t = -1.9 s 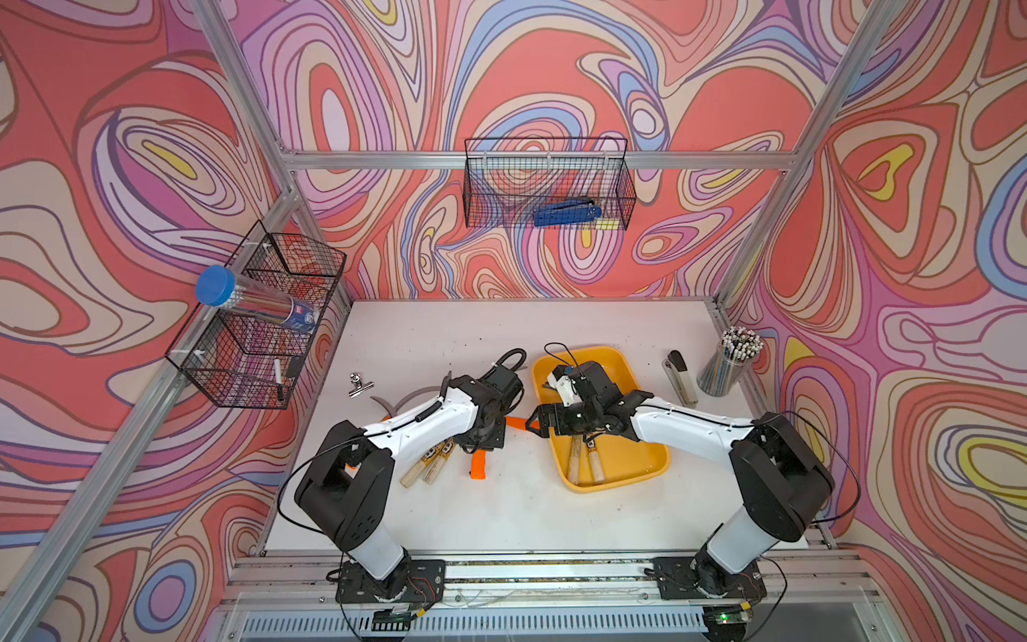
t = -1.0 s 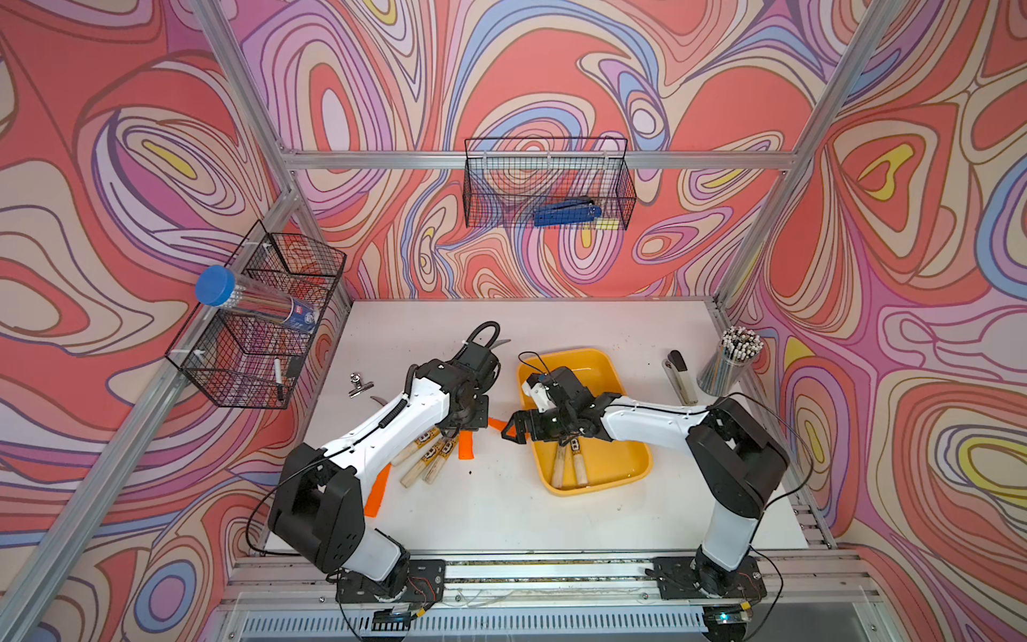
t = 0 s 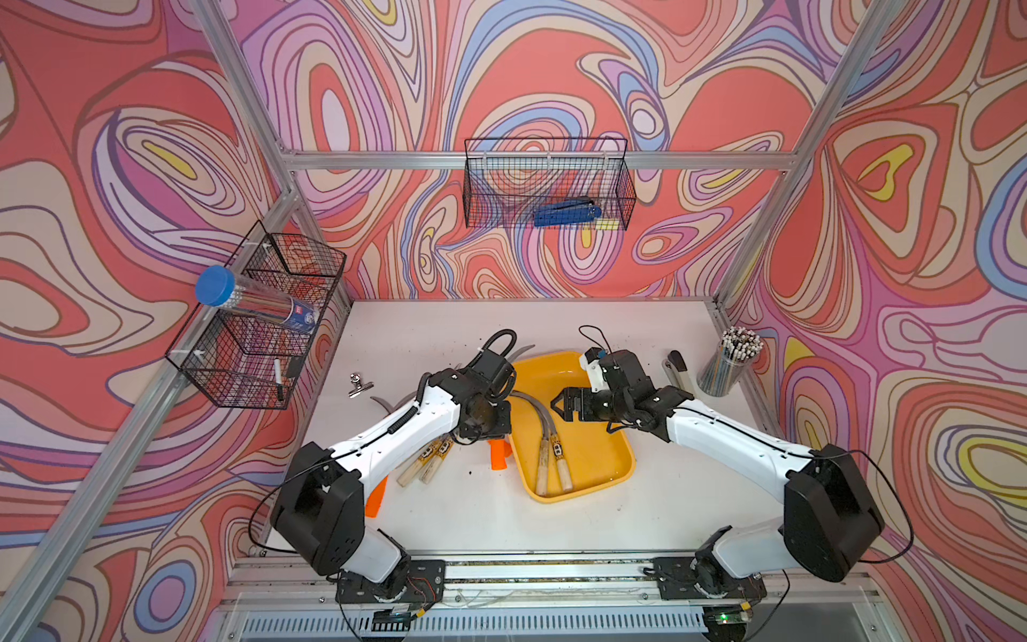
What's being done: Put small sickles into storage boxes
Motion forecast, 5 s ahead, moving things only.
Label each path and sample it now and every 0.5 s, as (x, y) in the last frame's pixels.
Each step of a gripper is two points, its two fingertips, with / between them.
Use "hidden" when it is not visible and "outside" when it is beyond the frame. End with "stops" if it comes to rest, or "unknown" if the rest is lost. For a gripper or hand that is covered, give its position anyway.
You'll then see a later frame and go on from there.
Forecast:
yellow storage box: (565, 425) (579, 423) (589, 421) (589, 421) (588, 421) (585, 420) (590, 419) stops
orange-handled sickle: (501, 409) (520, 411) (536, 412) (548, 419) (552, 426) (550, 428) (554, 427) stops
wooden-handled sickle: (538, 440) (551, 436) (560, 433) (560, 433) (560, 433) (559, 433) (563, 432) stops
wooden-handled sickle: (550, 437) (562, 434) (571, 432) (571, 432) (570, 432) (569, 431) (574, 430) stops
robot's left gripper: (494, 432)/(502, 431) (523, 437)/(532, 436) (532, 430)/(541, 430) (550, 437)/(558, 437) (544, 436)/(570, 436) (522, 422)/(563, 424) (528, 419)/(567, 420) (537, 410)/(576, 412) (499, 411)/(539, 418) (456, 435)/(497, 439) (428, 453)/(469, 450)
robot's right gripper: (551, 405)/(583, 405) (559, 409)/(591, 410) (563, 411)/(596, 411) (579, 405)/(612, 409) (578, 407)/(611, 412) (577, 407)/(609, 412) (577, 408)/(609, 413) (580, 410)/(613, 415) (574, 410)/(606, 414) (543, 428)/(574, 424) (524, 436)/(554, 429)

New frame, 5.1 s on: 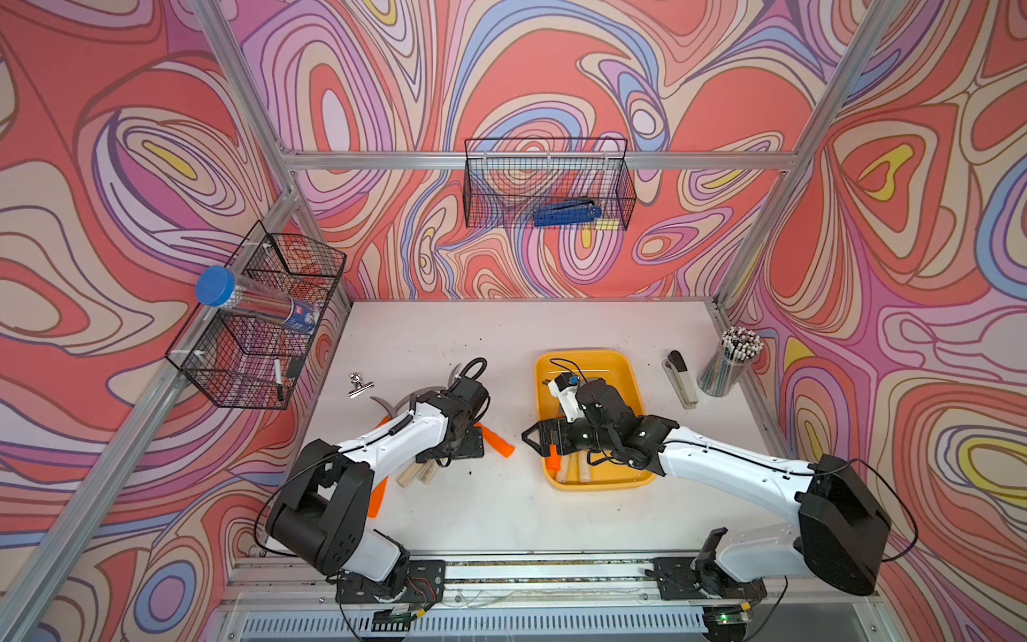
wooden-handled sickle: (452, 432) (452, 432) (457, 432) (465, 434) (472, 435) (476, 434) (479, 429) (483, 420) (493, 416) (509, 412) (516, 411)
robot's left gripper: (430, 454)/(471, 450) (438, 459)/(476, 456) (445, 462)/(482, 462) (458, 471)/(494, 473) (472, 476)/(486, 477) (473, 475)/(481, 476) (476, 462)/(484, 463) (479, 453)/(488, 455) (487, 455)/(496, 456) (507, 453)/(515, 455) (515, 452)/(523, 454)
robot's right gripper: (523, 436)/(553, 429) (523, 433)/(554, 427) (523, 433)/(554, 426) (523, 433)/(554, 426) (523, 433)/(554, 426) (524, 433)/(555, 426) (525, 429)/(557, 423) (525, 426)/(557, 423) (523, 419)/(553, 421) (512, 416)/(536, 421) (511, 417)/(520, 419)

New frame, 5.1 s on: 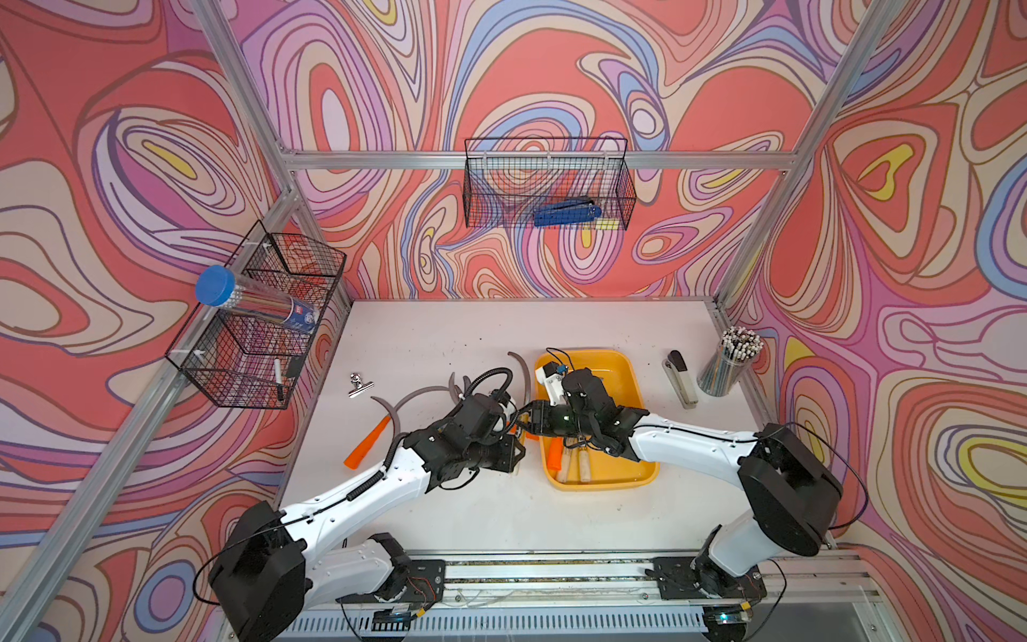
wooden-handled sickle: (517, 411) (522, 406) (556, 402) (576, 414) (582, 424) stops
wooden-handled sickle: (443, 435) (443, 435) (443, 435) (443, 435) (443, 435) (443, 435) (443, 435) (444, 435) (446, 435) (456, 437) (466, 438)
robot's left gripper: (516, 451)/(524, 453) (503, 449)/(529, 453) (484, 440)/(524, 447) (482, 439)/(522, 446) (483, 441)/(523, 448) (476, 434)/(517, 440) (432, 445)/(474, 437) (418, 455)/(458, 441) (424, 456)/(461, 443) (440, 471)/(477, 464) (459, 478)/(494, 479)
robot's right gripper: (511, 418)/(520, 419) (516, 415)/(522, 416) (552, 404)/(559, 405) (573, 416)/(580, 416) (580, 430)/(587, 430) (574, 431)/(606, 433) (573, 411)/(604, 414) stops

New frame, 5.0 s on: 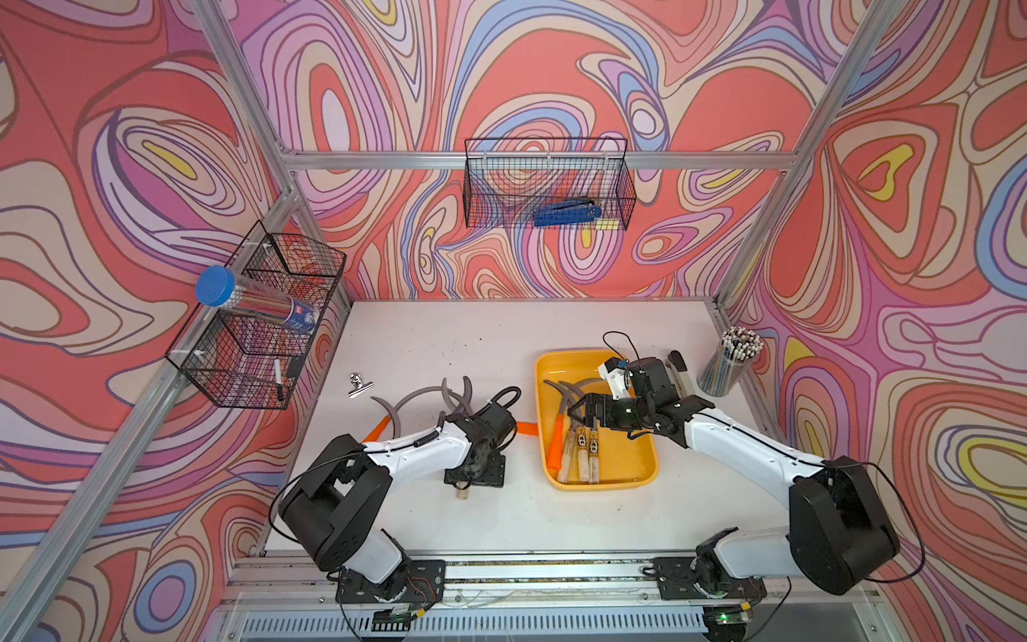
wooden-handled sickle: (467, 438) (472, 438) (472, 438) (473, 432) (478, 416) (486, 406) (505, 404) (513, 402) (517, 402) (526, 403) (568, 398)
robot's left gripper: (462, 478)/(495, 480) (469, 481)/(486, 482) (470, 480)/(480, 481) (468, 469)/(478, 470) (475, 452)/(485, 453) (488, 441)/(498, 442) (505, 440)/(515, 441) (511, 442)/(520, 443) (502, 439)/(519, 442) (472, 430)/(506, 433) (457, 430)/(499, 431)
robot's right gripper: (569, 412)/(597, 416) (569, 412)/(597, 416) (569, 412)/(597, 417) (568, 411)/(595, 416) (565, 406)/(591, 413) (546, 408)/(568, 414) (515, 408)/(536, 414) (508, 408)/(519, 410) (510, 406)/(515, 408) (521, 410)/(528, 410) (561, 403)/(569, 403)

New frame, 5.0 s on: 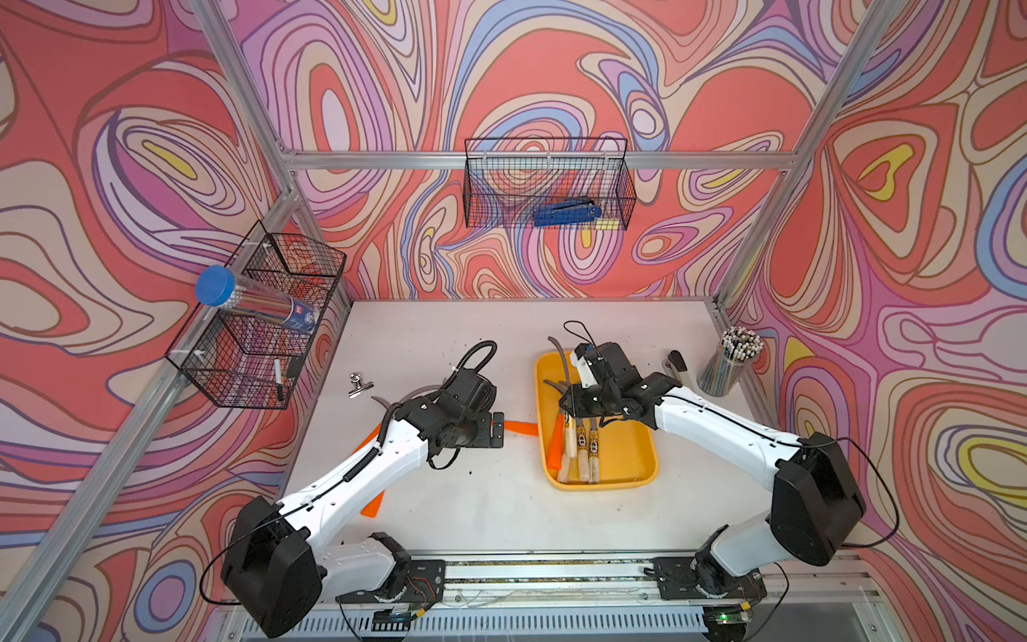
wooden-handled sickle: (568, 398) (584, 410) (599, 423) (606, 427) stops
wooden-handled sickle: (438, 425) (438, 425) (438, 425) (438, 425) (438, 425) (438, 425) (438, 425) (438, 425) (448, 432) (454, 435) (459, 436)
robot's left gripper: (457, 430)/(499, 431) (445, 430)/(488, 431) (443, 430)/(487, 431) (441, 430)/(485, 431) (423, 450)/(465, 441) (417, 440)/(456, 426) (414, 425)/(450, 408) (420, 436)/(455, 420) (440, 446)/(478, 436) (442, 469)/(483, 467) (450, 478)/(481, 477)
robot's right gripper: (561, 403)/(569, 403) (592, 418)/(600, 418) (594, 427)/(602, 427) (586, 429)/(616, 430) (584, 409)/(619, 411) (580, 411)/(612, 413) (577, 410)/(607, 413) (579, 410)/(609, 413) (561, 421)/(591, 421) (550, 427)/(580, 425) (546, 426)/(576, 424)

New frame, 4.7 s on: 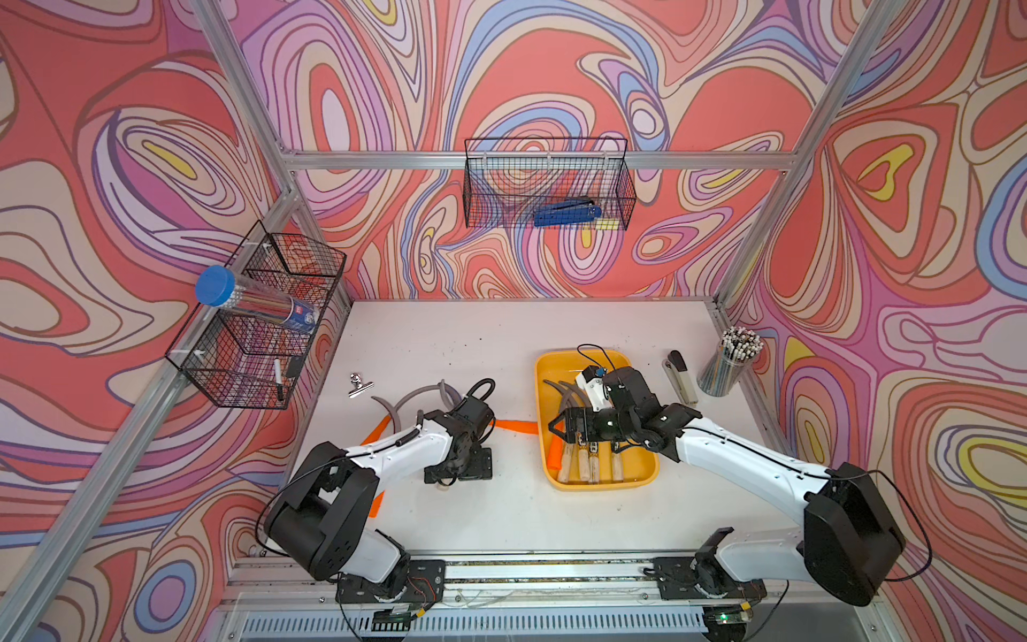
wooden-handled sickle: (454, 435) (462, 437) (464, 437) (469, 437) (476, 426) (485, 417) (501, 417) (511, 415) (513, 411) (521, 407) (551, 408)
robot's left gripper: (441, 477)/(482, 474) (458, 477)/(481, 477) (462, 477)/(471, 477) (464, 478)/(473, 479) (469, 468)/(479, 468) (484, 454)/(493, 454) (501, 462)/(509, 463) (509, 459)/(517, 459) (513, 459)/(521, 459) (505, 451)/(526, 453) (480, 445)/(520, 449)
robot's right gripper: (549, 427)/(579, 426) (543, 428)/(572, 425) (543, 429)/(572, 426) (542, 428)/(572, 425) (539, 422)/(568, 421) (532, 414)/(560, 417) (524, 410)/(548, 414) (511, 413)/(529, 416) (510, 416)/(518, 417) (512, 414)/(519, 414) (552, 402)/(559, 403)

